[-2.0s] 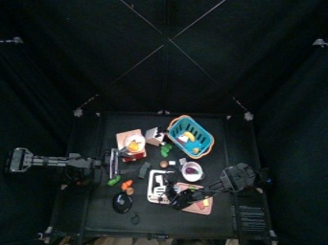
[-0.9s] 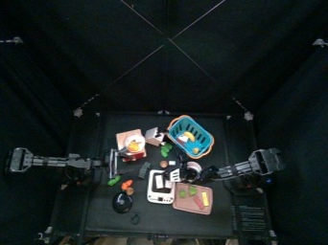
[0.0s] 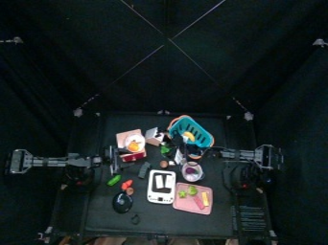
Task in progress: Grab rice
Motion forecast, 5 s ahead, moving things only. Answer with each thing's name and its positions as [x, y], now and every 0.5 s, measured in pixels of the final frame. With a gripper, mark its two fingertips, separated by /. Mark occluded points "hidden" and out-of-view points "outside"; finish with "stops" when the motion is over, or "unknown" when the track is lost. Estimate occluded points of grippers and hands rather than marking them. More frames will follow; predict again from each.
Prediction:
white slotted spatula: [178, 158] [177, 181] [181, 175] [184, 172] [184, 171] [185, 171] [186, 172] [190, 172] [191, 172] [189, 173] [187, 175]
robot's right gripper: [163, 156]/[167, 147] [162, 179]/[161, 168] [166, 172]/[169, 163] [169, 172]/[172, 164] [169, 171]/[174, 164] [170, 171]/[174, 164] [171, 172]/[174, 164] [176, 172]/[180, 165] [176, 170]/[180, 164] [173, 169]/[176, 162] [172, 174]/[175, 168]

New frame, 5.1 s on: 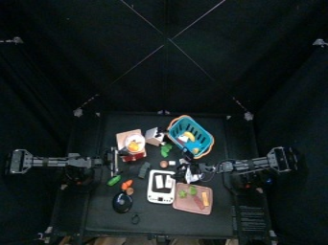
white slotted spatula: [187, 175] [185, 170] [184, 167] [183, 165] [183, 163] [181, 162] [179, 158] [176, 160] [175, 171] [174, 178] [171, 179]
robot's right gripper: [172, 176]/[175, 169] [170, 173]/[174, 167] [169, 172]/[172, 167] [169, 169]/[174, 165] [170, 164]/[175, 161] [168, 165]/[173, 161] [166, 162]/[171, 158] [166, 158]/[173, 153] [167, 177]/[174, 172] [167, 181]/[176, 177] [165, 181]/[174, 178]

